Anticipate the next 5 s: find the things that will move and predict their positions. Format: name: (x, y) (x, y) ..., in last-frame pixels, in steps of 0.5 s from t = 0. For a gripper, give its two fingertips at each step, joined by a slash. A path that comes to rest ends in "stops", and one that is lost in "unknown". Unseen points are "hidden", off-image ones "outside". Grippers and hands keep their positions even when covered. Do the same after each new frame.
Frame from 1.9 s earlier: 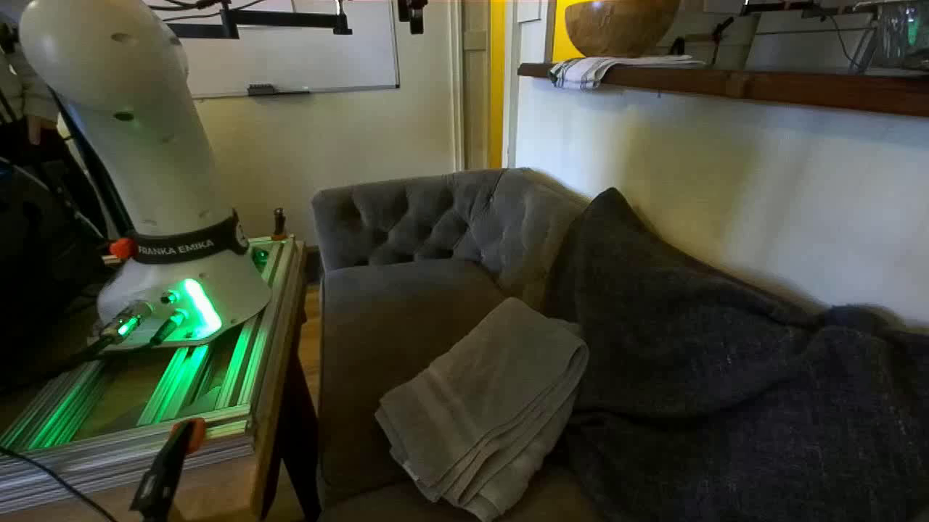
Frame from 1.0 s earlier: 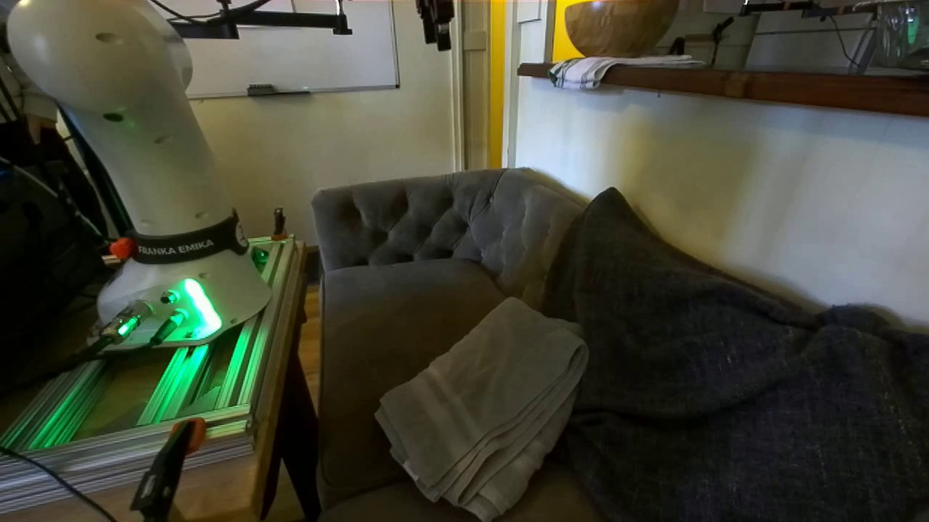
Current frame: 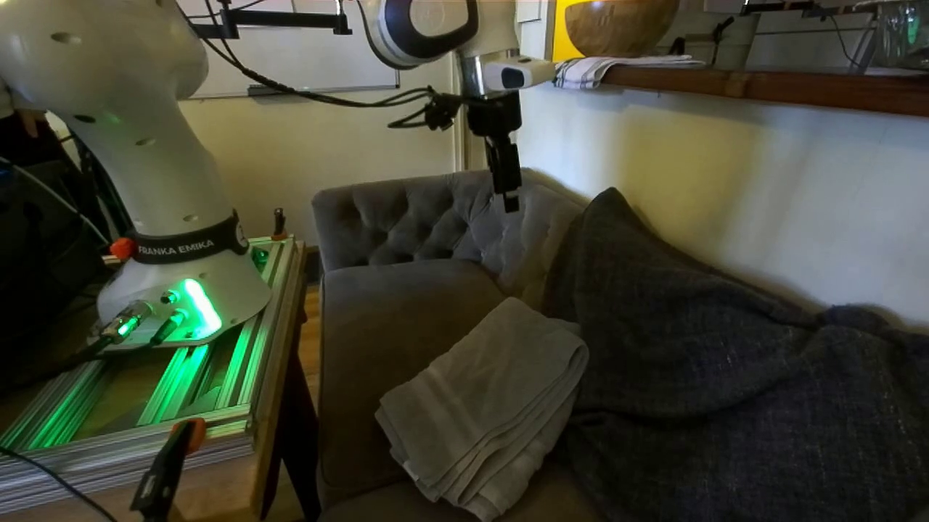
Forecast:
gripper: (514, 210)/(503, 193) (515, 216)/(506, 198) (552, 246)/(533, 227) (572, 297)/(543, 275) (578, 331)/(547, 307) (585, 353)/(554, 326) (590, 353)/(564, 327) (576, 355)/(566, 344) (549, 330)/(547, 328) (520, 263)/(519, 261) (516, 267)/(515, 265)

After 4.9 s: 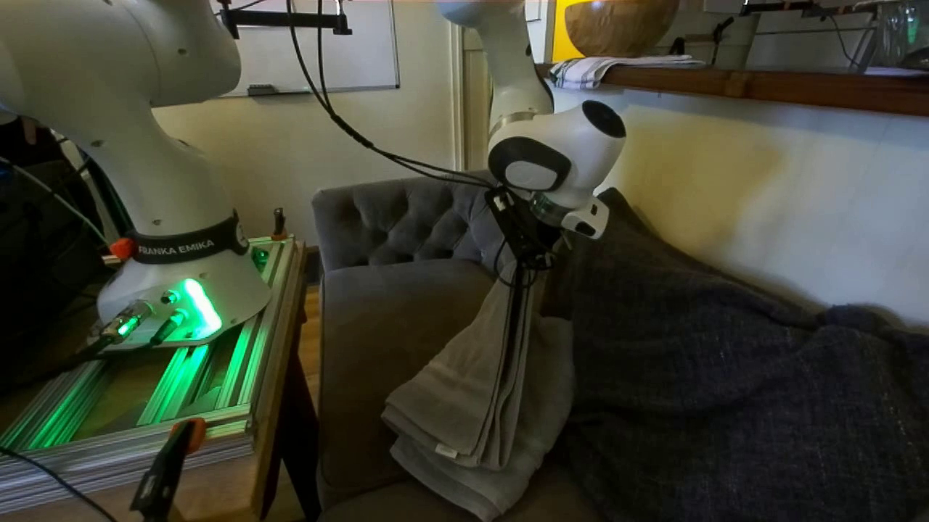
gripper: (519, 270)/(518, 267) (485, 247)/(484, 245) (469, 246)/(468, 244) (448, 239)/(447, 236) (417, 255)/(417, 253) (426, 258)/(421, 245) (425, 254)/(416, 224) (429, 278)/(420, 247) (439, 281)/(429, 252) (485, 334)/(466, 307) (511, 350)/(492, 330)

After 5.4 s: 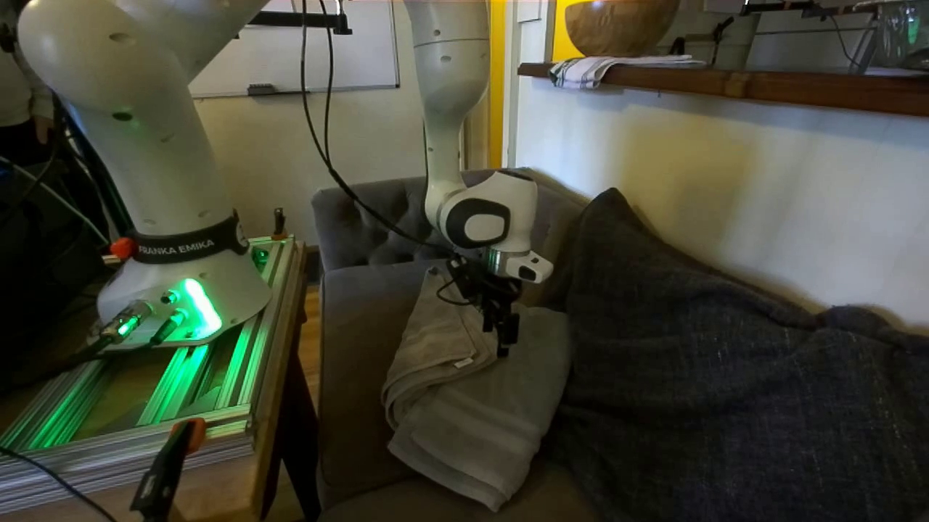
grey towel: (475, 387) (475, 387) (475, 387) (475, 387) (469, 387) (462, 386) (455, 384) stops
gripper: (502, 354)/(489, 332) (503, 356)/(494, 330) (494, 366)/(489, 347) (486, 350)/(485, 346) (441, 316)/(441, 315) (367, 303)/(367, 301) (367, 318)/(367, 303) (427, 328)/(421, 298) (486, 299)/(474, 277) (504, 295)/(497, 280) (503, 294)/(498, 277)

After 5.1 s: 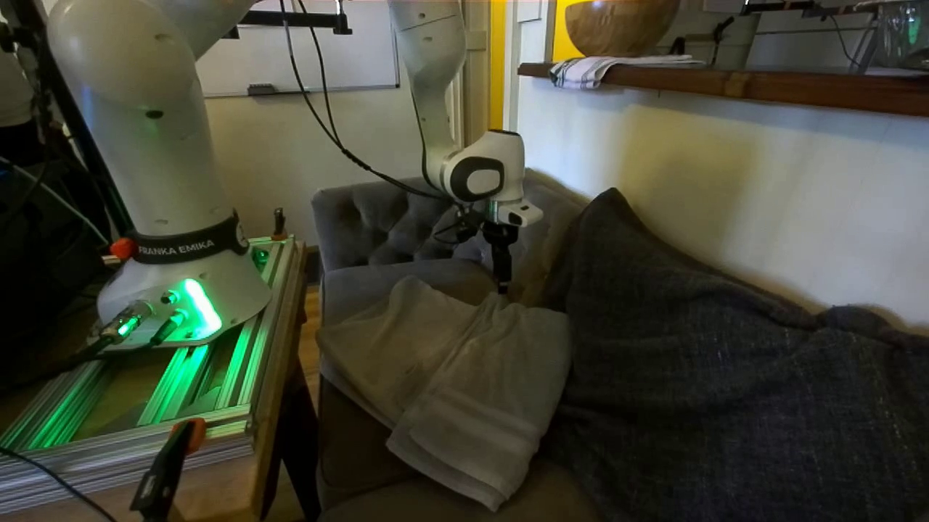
grey towel: (454, 383) (454, 383) (454, 383) (454, 383) (455, 382) (456, 381) (459, 380) (466, 380) (472, 383) (505, 395) (556, 420)
gripper: (503, 292)/(498, 274) (502, 296)/(500, 278) (492, 312)/(494, 299) (491, 318)/(493, 313) (497, 314)/(498, 313) (509, 304)/(510, 304) (514, 312)/(516, 311) (585, 359)/(588, 359) (589, 364)/(592, 364) (645, 383)/(649, 384) (763, 434)/(768, 434)

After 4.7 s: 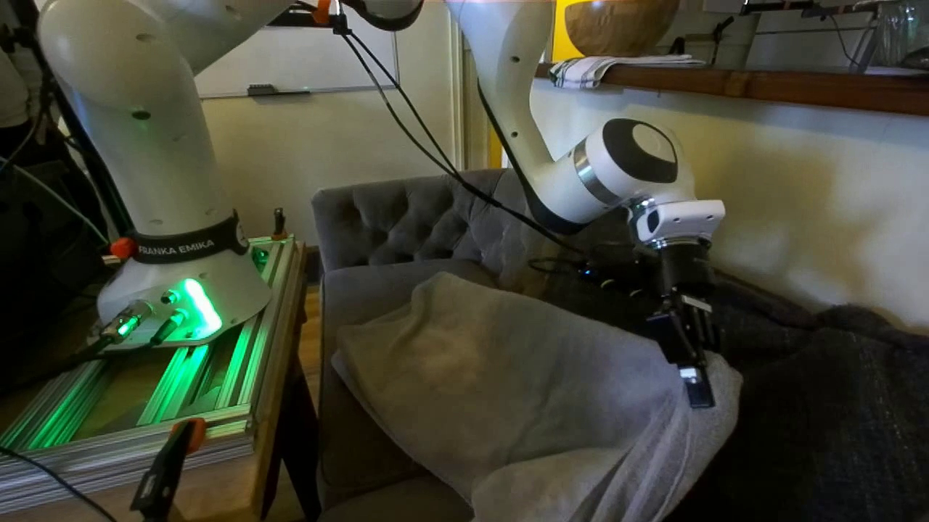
grey towel: (536, 406) (574, 432) (562, 434) (549, 435) stops
gripper: (706, 403)/(711, 403) (788, 462)/(794, 463) (832, 444)/(866, 446) (699, 416)/(772, 431) (524, 427)/(592, 449) (483, 438)/(547, 460) (473, 418)/(527, 433) (447, 406)/(495, 418) (452, 405)/(499, 416) (453, 438)/(502, 437) (451, 451)/(501, 448)

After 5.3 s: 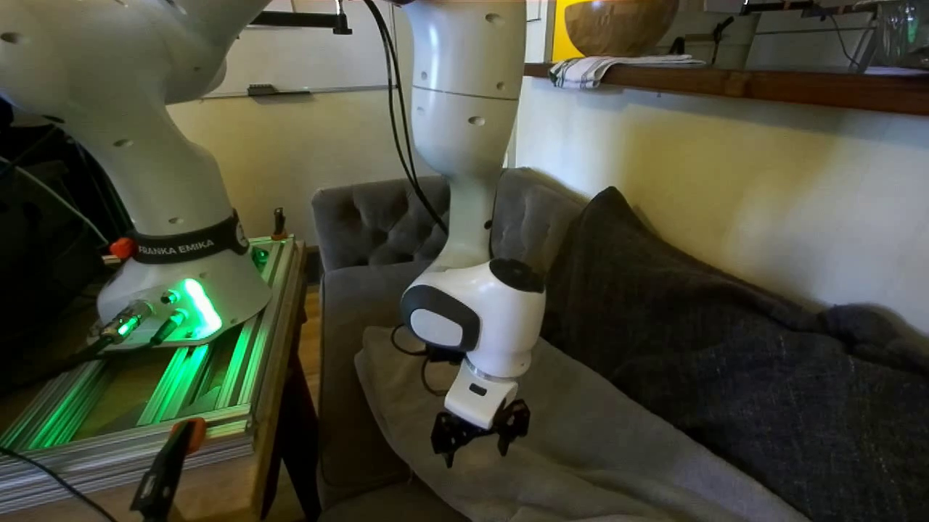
gripper: (451, 463)/(500, 452) (446, 465)/(491, 447) (449, 473)/(493, 449) (459, 488)/(496, 453) (465, 486)/(486, 463) (476, 472)/(483, 464) (474, 450)/(481, 443) (492, 396)/(499, 389) (492, 378)/(499, 372) (464, 427)/(472, 422) (453, 454)/(481, 437)

